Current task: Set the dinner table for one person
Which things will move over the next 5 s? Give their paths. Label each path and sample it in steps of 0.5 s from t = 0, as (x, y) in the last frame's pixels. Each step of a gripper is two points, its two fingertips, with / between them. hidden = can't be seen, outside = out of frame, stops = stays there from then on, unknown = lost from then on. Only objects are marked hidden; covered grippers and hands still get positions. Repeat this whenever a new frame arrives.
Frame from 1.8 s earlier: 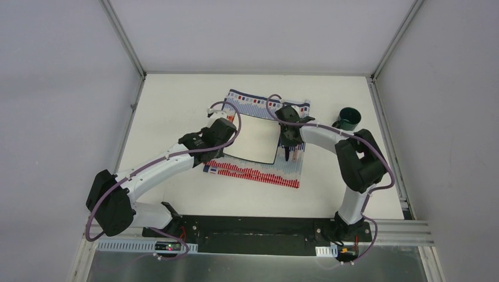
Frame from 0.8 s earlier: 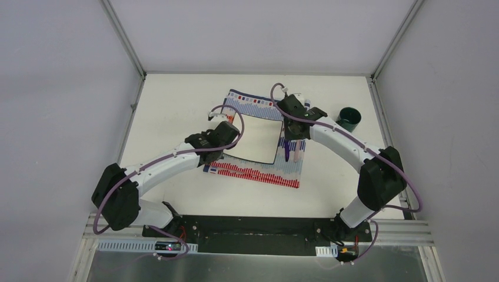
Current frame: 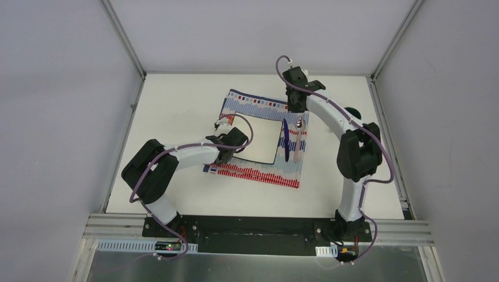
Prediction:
robot's left gripper: (217, 158)/(217, 158) (218, 158)/(218, 158) (221, 161)/(221, 161) (227, 167)/(227, 167) (235, 175)/(235, 175) (233, 178)/(233, 178) (229, 154)/(229, 154) (232, 145)/(232, 145) (225, 139)/(225, 139) (222, 139)/(222, 139) (221, 141)/(221, 141)
robot's right gripper: (298, 111)/(298, 111) (298, 117)/(298, 117) (295, 114)/(295, 114) (293, 109)/(293, 109) (290, 107)/(290, 107) (289, 106)/(289, 106) (295, 95)/(295, 95) (300, 129)/(300, 129) (295, 132)/(295, 132) (288, 136)/(288, 136) (284, 134)/(284, 134)

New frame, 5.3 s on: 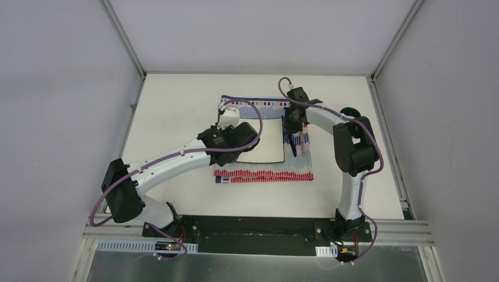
robot's right gripper: (285, 133)/(285, 133) (286, 131)/(286, 131) (290, 128)/(290, 128) (291, 128)/(291, 128) (293, 113)/(293, 113) (300, 107)/(300, 107) (304, 110)/(304, 110) (305, 117)/(305, 117) (304, 125)/(304, 125) (300, 135)/(300, 135) (299, 137)/(299, 137)

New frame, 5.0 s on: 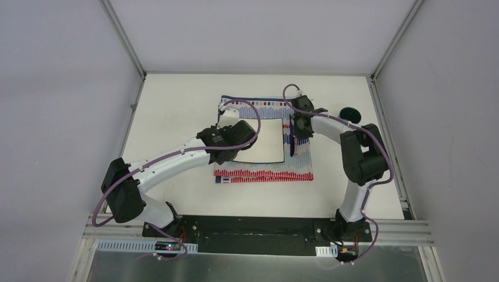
dark green mug: (348, 119) (348, 119) (348, 119) (348, 119) (346, 119) (343, 118) (340, 118) (334, 117) (330, 115) (324, 98) (303, 92)
robot's left gripper: (220, 143)/(220, 143) (220, 142)/(220, 142) (223, 130)/(225, 130) (217, 131)/(219, 131) stops
robot's right gripper: (300, 137)/(300, 137) (311, 130)/(311, 130) (327, 113)/(336, 116) (339, 106)/(348, 109) (336, 115)/(344, 117) (336, 118)/(338, 119) (331, 116)/(333, 116) (323, 114)/(325, 115) (319, 113)/(321, 114) (315, 95)/(317, 96) (289, 91)/(291, 92)

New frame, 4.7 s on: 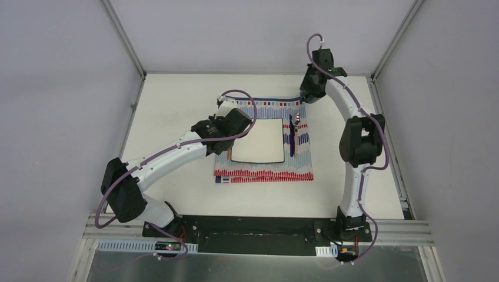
dark green mug: (313, 91) (293, 93) (287, 96) (285, 98) stops
robot's left gripper: (218, 134)/(218, 134) (215, 134)/(215, 134) (211, 134)/(211, 134) (209, 135)/(209, 135) stops
robot's right gripper: (302, 89)/(305, 89) (281, 92)/(283, 93) (276, 97)/(278, 97) (275, 99)/(277, 99) (273, 98)/(275, 99) (266, 96)/(273, 98) (269, 89)/(277, 90) (270, 90)/(270, 90) (263, 100)/(263, 100) (270, 108)/(270, 108) (281, 115)/(281, 115)

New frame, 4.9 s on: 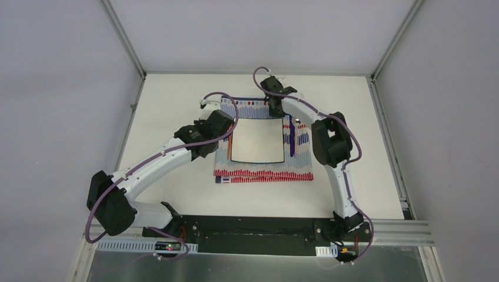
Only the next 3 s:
robot's left gripper: (208, 138)/(208, 138) (207, 140)/(207, 140) (207, 140)/(207, 140) (207, 140)/(207, 140) (209, 135)/(209, 135) (217, 108)/(217, 108) (211, 112)/(212, 112)
robot's right gripper: (280, 115)/(280, 115) (290, 113)/(290, 113) (295, 112)/(295, 112) (300, 111)/(300, 111) (302, 113)/(305, 114) (302, 104)/(322, 107) (315, 113)/(340, 118)

